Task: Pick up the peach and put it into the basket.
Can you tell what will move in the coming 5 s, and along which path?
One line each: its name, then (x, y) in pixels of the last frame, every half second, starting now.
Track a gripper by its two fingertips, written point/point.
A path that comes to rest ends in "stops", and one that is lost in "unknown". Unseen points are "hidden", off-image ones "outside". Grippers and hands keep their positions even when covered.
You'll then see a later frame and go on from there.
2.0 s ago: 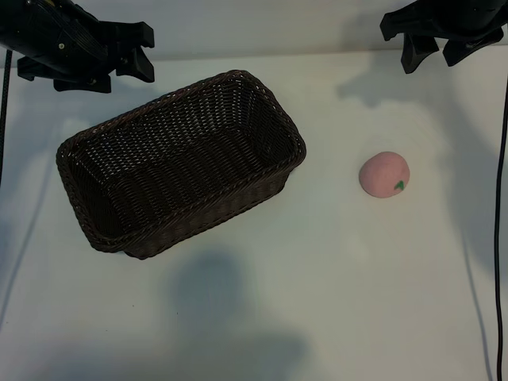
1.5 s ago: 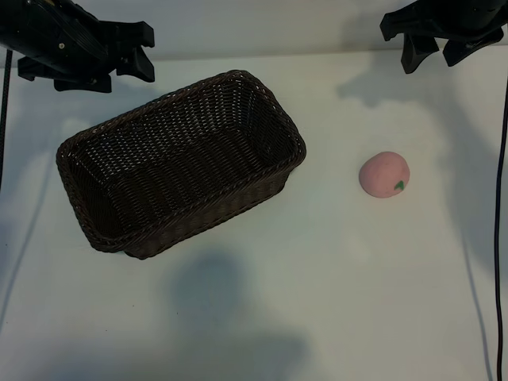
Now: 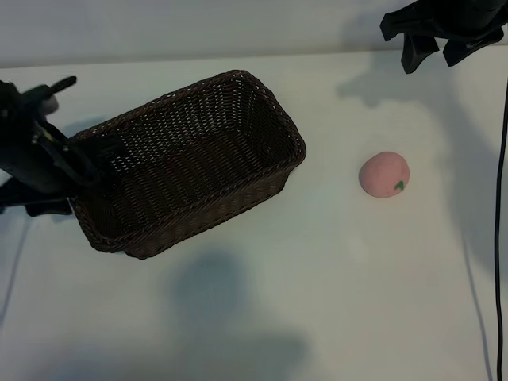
dark brown wicker basket: (181, 163) (183, 162) (203, 157) (218, 156) (233, 134) (245, 117) (258, 134) (258, 146) stops
robot's left gripper: (71, 206)/(108, 190) (96, 218)/(131, 201) (117, 206)/(123, 203) (130, 195)/(135, 192) (141, 173)/(146, 170) (153, 138)/(158, 136) (176, 140)/(181, 139) (175, 154)/(180, 153) (164, 154)/(202, 146) (123, 116)/(165, 113) (110, 98)/(151, 95)

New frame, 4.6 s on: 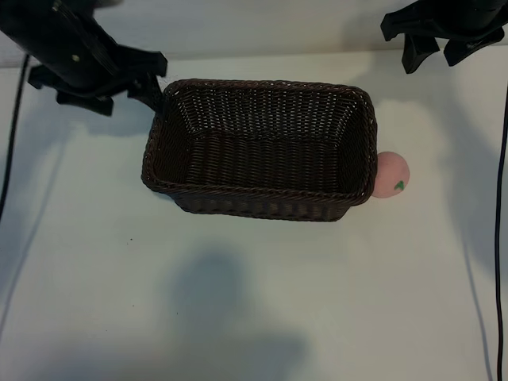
pink peach: (384, 175) (384, 175) (384, 175) (384, 175) (384, 175) (385, 175) (390, 171) (406, 152) (422, 108) (344, 126) (320, 137)
robot's left gripper: (119, 111)/(161, 108) (110, 98)/(150, 96) (110, 99)/(150, 96) stops
robot's right gripper: (408, 68)/(444, 61) (412, 81)/(447, 74) (412, 122)/(443, 115) (402, 170)/(422, 155) (389, 167)/(406, 151) (380, 177)/(395, 164) (392, 171)/(394, 170) (415, 143)/(416, 142) (427, 93)/(429, 92) (344, 110)/(346, 109) (305, 128)/(307, 127)

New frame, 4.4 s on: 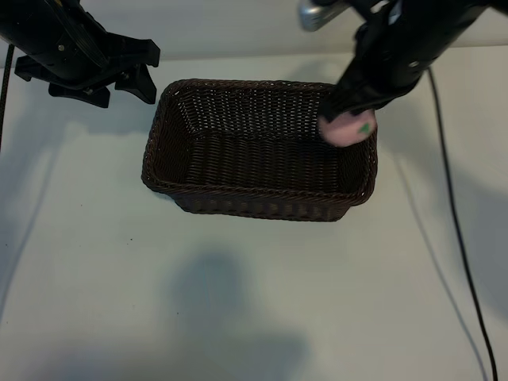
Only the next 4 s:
pink peach: (347, 125) (323, 135) (298, 146) (289, 157) (287, 166) stops
robot's right gripper: (353, 107)/(355, 105) (307, 127)/(310, 127) (291, 138)/(294, 138) (285, 151)/(288, 151) (266, 149)/(299, 143) (309, 97)/(341, 88) (351, 88)/(382, 79) (367, 72)/(398, 63) (367, 68)/(398, 60)

